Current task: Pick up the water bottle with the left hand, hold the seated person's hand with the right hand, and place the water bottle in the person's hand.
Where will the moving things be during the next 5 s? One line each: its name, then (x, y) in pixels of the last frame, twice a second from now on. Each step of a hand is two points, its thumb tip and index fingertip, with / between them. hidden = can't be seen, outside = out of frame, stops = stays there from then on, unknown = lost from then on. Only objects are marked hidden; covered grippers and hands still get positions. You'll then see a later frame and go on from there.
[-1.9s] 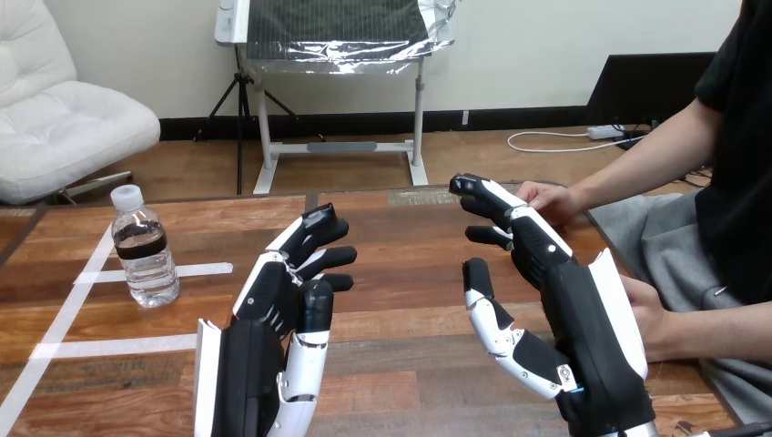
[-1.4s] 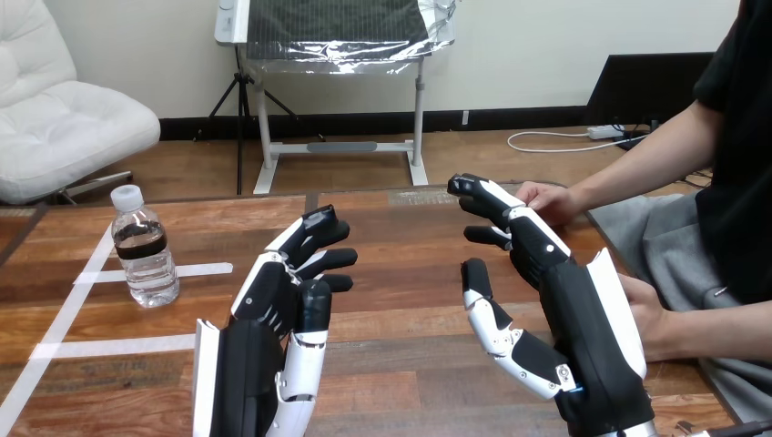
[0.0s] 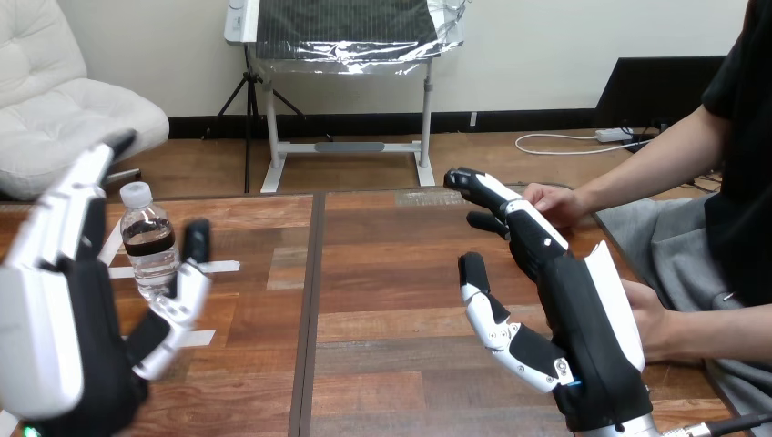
left robot hand: (199, 225)/(129, 136) (196, 211)/(125, 120) (195, 199)/(130, 110) (206, 197)/(148, 112) (222, 196)/(170, 114) (231, 191)/(182, 114) (229, 192)/(182, 121) (223, 195)/(177, 130) (214, 198)/(168, 142) (202, 201)/(153, 155) (198, 215)/(149, 173)
right robot hand: (470, 257)/(449, 180) (469, 254)/(444, 179) (468, 250)/(441, 179) (467, 249)/(440, 180) (466, 247)/(438, 180) (466, 245)/(436, 181) (465, 246)/(434, 182) (464, 247)/(432, 185) (463, 248)/(430, 187) stops

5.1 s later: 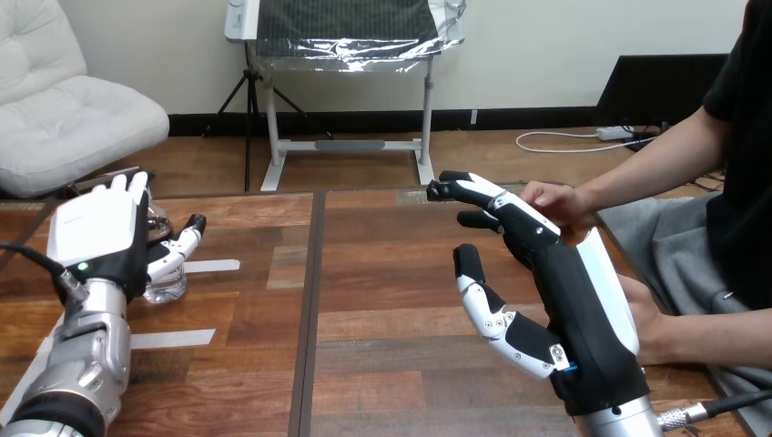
clear water bottle: (153, 246) (153, 246) (164, 247) (174, 248) (180, 251) (186, 254) (194, 257) (204, 260) (218, 265) (230, 271) (241, 278)
left robot hand: (198, 218)/(148, 176) (200, 218)/(148, 176) (211, 221)/(161, 176) (222, 223)/(174, 176) (227, 227)/(180, 178) (233, 231)/(185, 181) (241, 236)/(193, 183) (251, 240)/(206, 186) (263, 244)/(221, 189) (275, 254)/(235, 194) (288, 264)/(248, 199)

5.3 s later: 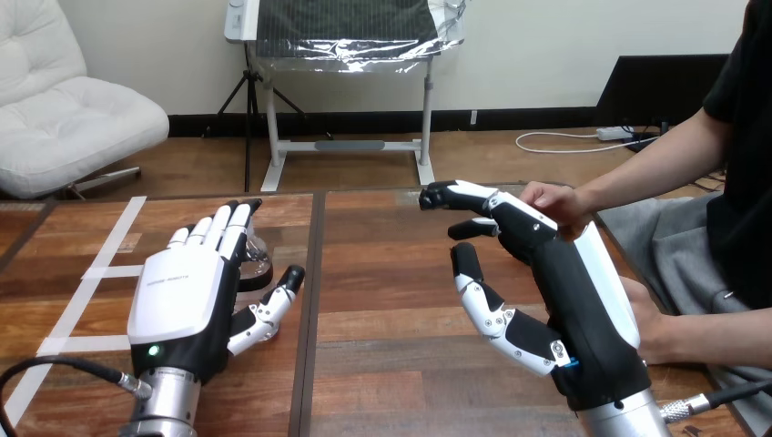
left robot hand: (296, 270)/(256, 203) (297, 276)/(257, 206) (293, 280)/(252, 210) (287, 283)/(242, 207) (278, 283)/(227, 207) (275, 273)/(221, 198) (278, 259)/(223, 185) (271, 231)/(206, 167) (271, 228)/(198, 175) (273, 232)/(194, 191) (277, 239)/(194, 203)

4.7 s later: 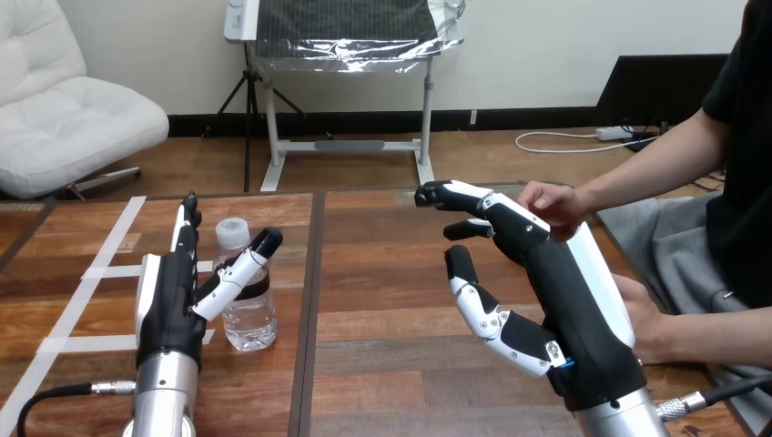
left robot hand: (274, 234)/(192, 197) (279, 243)/(195, 206) (285, 257)/(204, 221) (291, 273)/(209, 232) (298, 290)/(218, 241) (299, 294)/(227, 246) (289, 290)/(226, 254) (287, 290)/(223, 254) (283, 291)/(217, 255) (283, 287)/(214, 252) (291, 280)/(215, 244)
human hand on the left: (534, 204)/(521, 210) (534, 204)/(521, 210) (534, 204)/(522, 212) (535, 204)/(524, 216) (536, 205)/(528, 222) stops

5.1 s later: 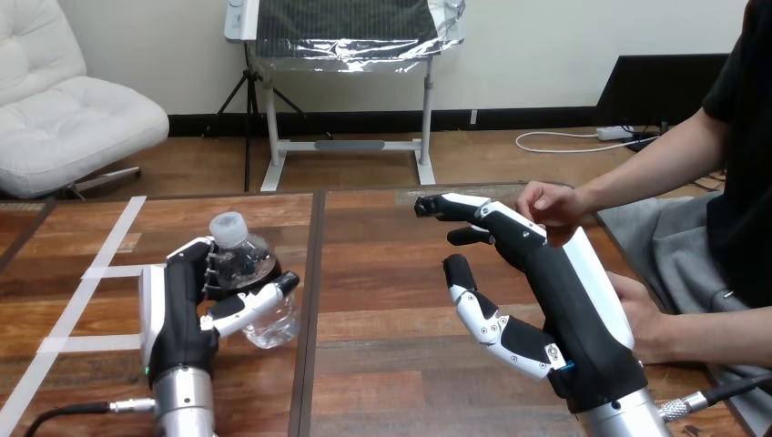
clear water bottle: (253, 282) (272, 286) (290, 290) (302, 277) (315, 247) (324, 229) (326, 233) (322, 239) stops
left robot hand: (293, 279)/(216, 243) (311, 284)/(231, 246) (330, 289)/(244, 248) (344, 276)/(253, 232) (360, 248)/(257, 200) (374, 232)/(261, 181) (376, 237)/(263, 184) (372, 241)/(260, 191) stops
right robot hand: (455, 260)/(419, 208) (454, 261)/(419, 208) (453, 264)/(420, 209) (466, 276)/(440, 214) (499, 301)/(489, 222) (543, 322)/(534, 223) (588, 339)/(574, 227) (622, 354)/(609, 241) (644, 377)/(627, 266) (662, 395)/(642, 287) (671, 403)/(649, 298)

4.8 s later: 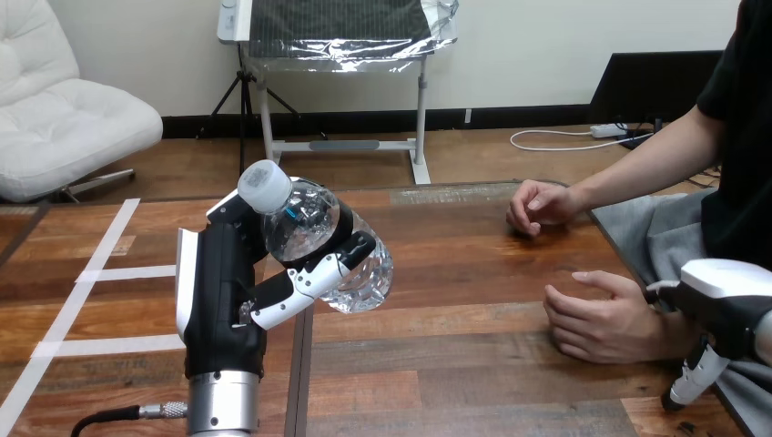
right robot hand: (669, 402)/(648, 296) (674, 404)/(652, 301) (680, 400)/(657, 303) (692, 395)/(673, 301) (702, 391)/(682, 303) (698, 387)/(678, 302) (691, 381)/(669, 304) (685, 375)/(660, 305) (677, 367)/(656, 302) stops

